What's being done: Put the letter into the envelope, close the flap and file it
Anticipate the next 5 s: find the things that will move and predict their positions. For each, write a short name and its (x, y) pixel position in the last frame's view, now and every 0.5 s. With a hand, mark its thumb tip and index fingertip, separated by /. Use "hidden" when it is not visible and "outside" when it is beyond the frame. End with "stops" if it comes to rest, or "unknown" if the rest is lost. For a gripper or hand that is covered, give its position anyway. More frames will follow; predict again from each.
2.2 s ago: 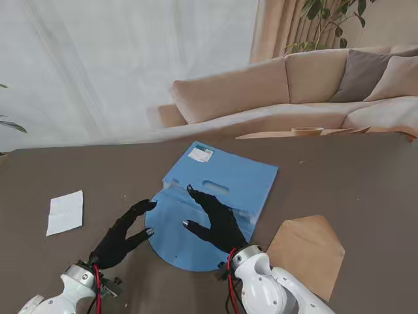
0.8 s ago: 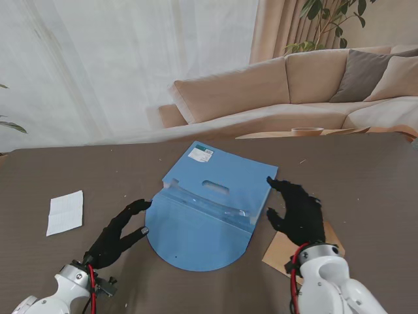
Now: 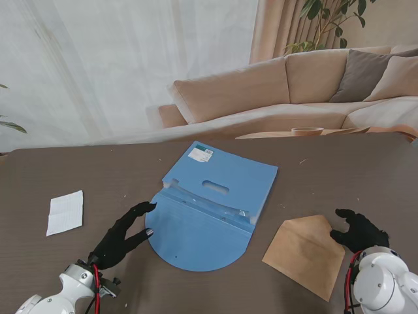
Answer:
brown envelope: (307, 254) (305, 255) (302, 258) (304, 256) (285, 234) (266, 212) (247, 209) (227, 206) stops
left hand: (152, 231)/(155, 205) (153, 232)/(157, 206) (153, 231)/(156, 205) (153, 231)/(156, 205) (148, 225)/(151, 199) (143, 220)/(146, 194) (118, 210)/(118, 188) (92, 199)/(89, 182) (76, 207)/(76, 188) (78, 212)/(79, 195) (79, 213)/(78, 197)
right hand: (331, 233)/(336, 211) (326, 242)/(327, 223) (323, 241)/(324, 227) (321, 236)/(323, 224) (299, 213)/(298, 203) (275, 190)/(272, 181) (257, 187)/(254, 178) (239, 184)/(236, 175) stops

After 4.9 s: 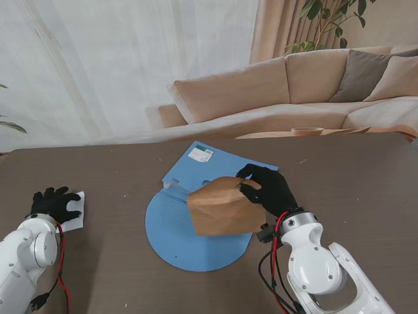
white paper letter: (67, 214) (67, 214) (66, 214) (65, 214) (66, 216) (66, 218) (80, 212) (95, 205) (115, 202) (145, 204) (167, 197)
brown envelope: (227, 207) (227, 207) (226, 206) (226, 205) (225, 206) (225, 206) (217, 203) (208, 200) (199, 197) (187, 195) (182, 196)
left hand: (80, 213)/(80, 198) (75, 214)/(72, 193) (70, 220)/(69, 196) (69, 221)/(68, 203) (66, 219)/(69, 201) (69, 216)/(71, 207) (83, 210)/(84, 201) (98, 203)/(99, 195) (118, 201)/(119, 193) (149, 205)/(151, 197) (168, 197)/(168, 188)
right hand: (240, 186)/(236, 177) (240, 186)/(236, 176) (239, 185)/(235, 175) (238, 184)/(235, 175) (238, 184)/(235, 175) (238, 184)/(235, 175) (229, 181)/(227, 171) (220, 178)/(218, 168) (210, 175)/(207, 165) (197, 171)/(194, 162) (191, 171)/(188, 162)

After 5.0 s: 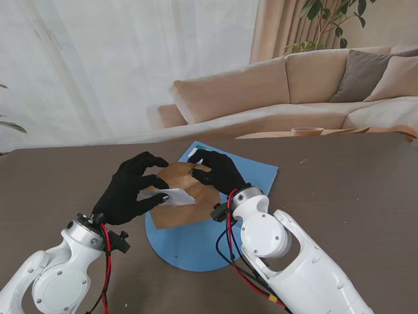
brown envelope: (182, 196) (181, 193) (180, 191) (181, 193) (180, 191) (178, 188) (178, 190) stops
left hand: (168, 197)/(168, 188) (171, 194)/(171, 186) (173, 192)/(174, 185) (174, 192)/(175, 185) (173, 189)/(174, 183) (167, 189)/(166, 180) (168, 190)/(163, 181) (168, 190)/(168, 177) (170, 188)/(169, 179) (172, 191)/(173, 180) (172, 193)/(176, 181)
right hand: (191, 171)/(188, 162) (190, 171)/(187, 161) (189, 170)/(186, 160) (188, 169)/(185, 159) (186, 170)/(183, 159) stops

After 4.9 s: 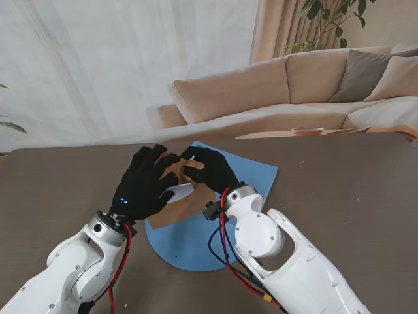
brown envelope: (180, 192) (182, 191) (183, 188) (184, 187) (185, 183) (186, 178) (184, 179) (185, 175) (187, 179) (183, 181) (179, 179)
left hand: (173, 193)/(176, 182) (170, 194)/(173, 178) (169, 188)/(171, 181) (173, 191)/(174, 183) (169, 191)/(170, 184) (170, 191)/(173, 184) (170, 185)/(172, 176) (172, 184)/(176, 175) (172, 189)/(178, 182) (176, 186)/(180, 179) (176, 185)/(177, 175)

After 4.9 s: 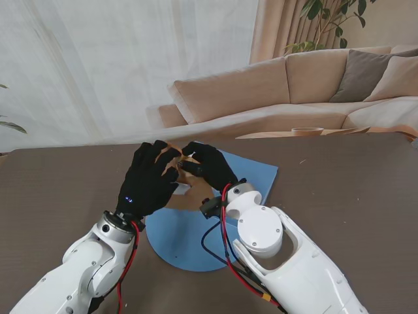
brown envelope: (180, 179) (179, 181) (178, 178) (179, 175) (178, 181) (182, 183) (182, 183) (180, 189) (176, 191) stops
left hand: (177, 184)/(177, 175) (173, 187)/(176, 178) (166, 185)/(171, 175) (167, 186)/(174, 177) (163, 189)/(168, 180) (148, 188)/(148, 149) (155, 195)/(150, 165) (157, 189)/(151, 169) (156, 181)/(149, 169) stops
right hand: (180, 164)/(183, 152) (181, 162)/(183, 150) (181, 161)/(182, 149) (180, 160)/(182, 149) (184, 159)/(185, 147) (191, 160)/(192, 148) (191, 162)/(192, 150) (188, 166)/(185, 154) (187, 171)/(181, 160) (194, 167)/(190, 159) (195, 180)/(198, 168)

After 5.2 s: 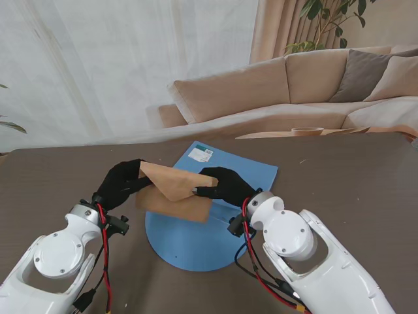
brown envelope: (176, 192) (178, 190) (173, 196) (166, 190) (154, 182) (147, 188) (146, 192) stops
left hand: (155, 179)/(148, 165) (157, 190)/(159, 166) (157, 187)/(162, 173) (155, 183)/(152, 172) (143, 178)/(140, 168) (135, 185)/(131, 175) (134, 189)/(129, 179) stops
right hand: (193, 190)/(199, 174) (199, 183)/(201, 168) (193, 188)/(193, 173) (193, 185)/(193, 169) (203, 181)/(202, 161) (219, 187)/(212, 176) (219, 190)/(211, 182) (214, 193)/(208, 184) (210, 200)/(207, 187) (206, 208)/(206, 190) (206, 201)/(204, 188)

